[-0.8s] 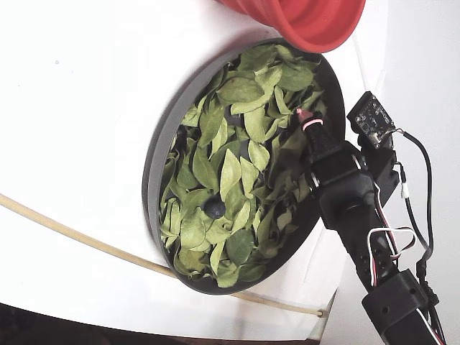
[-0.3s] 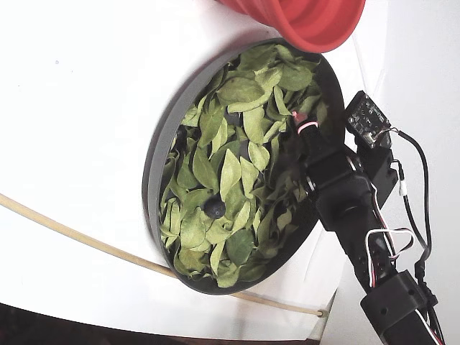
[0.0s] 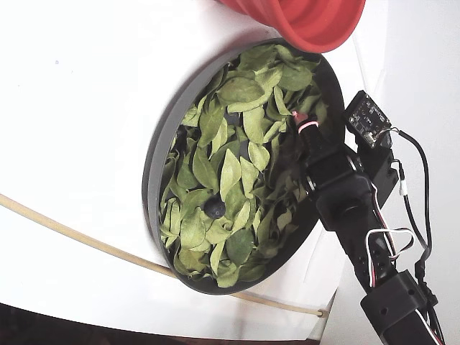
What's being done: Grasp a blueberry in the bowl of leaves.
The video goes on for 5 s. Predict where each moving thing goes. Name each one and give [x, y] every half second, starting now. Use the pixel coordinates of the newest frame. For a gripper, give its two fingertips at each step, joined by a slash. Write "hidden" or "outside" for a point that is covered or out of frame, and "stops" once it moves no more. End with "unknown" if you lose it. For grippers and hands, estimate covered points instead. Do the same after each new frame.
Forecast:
gripper: [315, 137]/[311, 127] [312, 140]/[307, 131] [319, 144]/[315, 134] [318, 161]/[314, 152] [321, 168]/[317, 159] [323, 173]/[319, 164] [326, 169]/[322, 160] [320, 168]/[317, 158] [321, 166]/[318, 155] [315, 167]/[313, 156] [312, 169]/[311, 158]

